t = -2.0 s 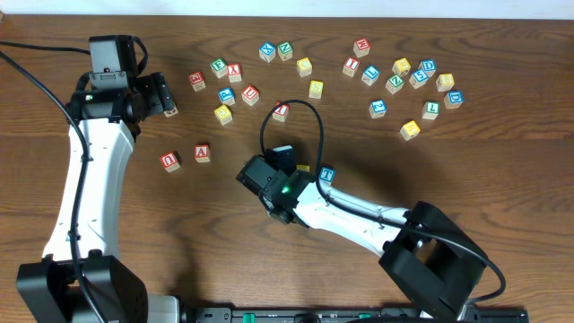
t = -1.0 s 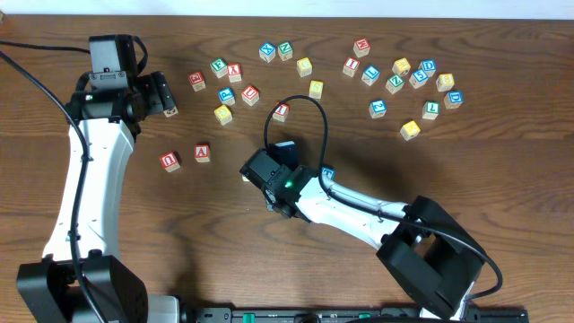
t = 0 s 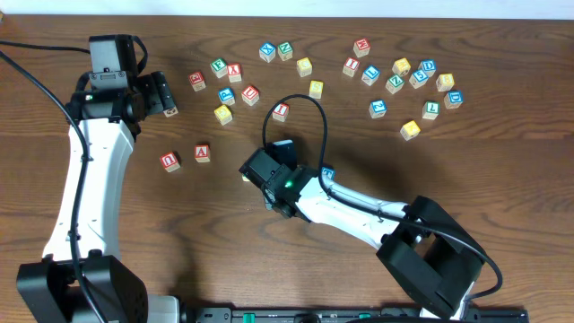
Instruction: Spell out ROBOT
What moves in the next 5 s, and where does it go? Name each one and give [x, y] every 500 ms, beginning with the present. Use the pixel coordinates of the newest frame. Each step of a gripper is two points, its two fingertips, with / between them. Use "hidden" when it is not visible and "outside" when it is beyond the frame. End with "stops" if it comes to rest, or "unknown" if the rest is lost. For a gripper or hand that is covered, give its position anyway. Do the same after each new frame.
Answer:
robot's right gripper: [287, 185]/[287, 185] [287, 186]/[287, 186] [293, 183]/[293, 183] [292, 183]/[292, 183] [287, 186]/[290, 186] [277, 192]/[278, 192] stops

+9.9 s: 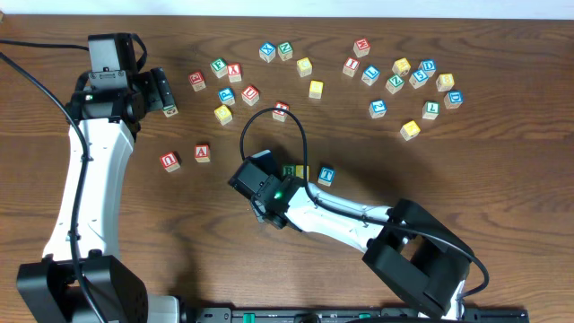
robot's right gripper: [273, 195]/[273, 195] [275, 191]/[275, 191] [298, 174]/[298, 174] [330, 165]/[330, 165] [339, 181]/[339, 181] [337, 185]/[337, 185] [335, 185]/[335, 185] [334, 184]/[334, 184] [335, 183]/[335, 183] [338, 181]/[338, 181] [338, 178]/[338, 178]

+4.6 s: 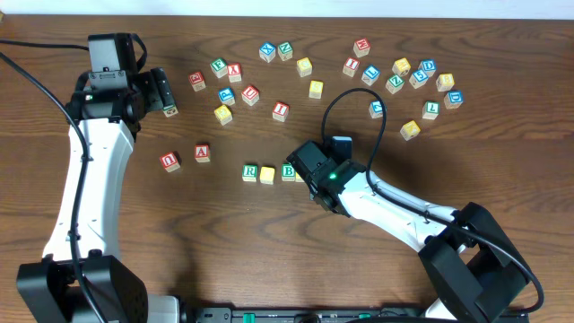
robot's right gripper: [338, 181]/[338, 181] [336, 178]/[336, 178] [330, 175]/[330, 175] [328, 174]/[328, 174] [336, 170]/[336, 170] [335, 172]/[335, 172] [334, 170]/[334, 170] [332, 168]/[332, 168] [331, 166]/[331, 166] [326, 167]/[326, 167] [326, 167]/[326, 167]

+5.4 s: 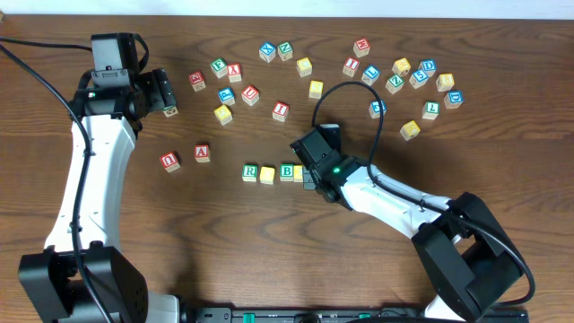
robot's left gripper: [109, 98]/[156, 87] [109, 98]/[157, 87] [109, 98]/[157, 87] [109, 98]/[157, 87] [109, 98]/[157, 87] [109, 98]/[157, 87] [115, 104]/[161, 94] [169, 134]/[204, 131] [204, 160]/[229, 162] [209, 184]/[233, 185] [213, 176]/[236, 177]
robot's right gripper: [324, 167]/[324, 167] [323, 167]/[323, 167] [320, 167]/[320, 167] [318, 167]/[318, 167] [316, 167]/[316, 167] [322, 169]/[322, 169] [342, 159]/[342, 159] [354, 154]/[354, 154] stops

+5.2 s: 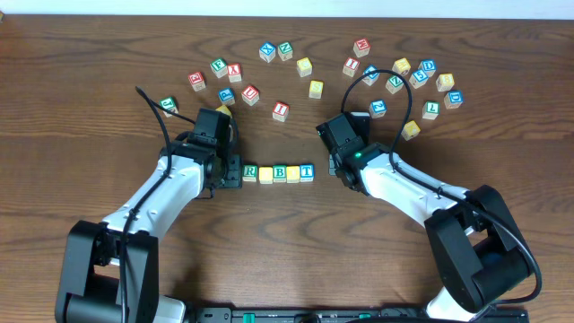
robot's left gripper: [213, 175]/[236, 176] [214, 175]/[237, 176] [217, 174]/[240, 175] [220, 174]/[242, 175] [221, 170]/[243, 171] [217, 171]/[240, 172] [210, 160]/[233, 160] [225, 154]/[234, 154] [235, 153]/[236, 153] [246, 155]/[248, 155] [252, 159]/[254, 159]

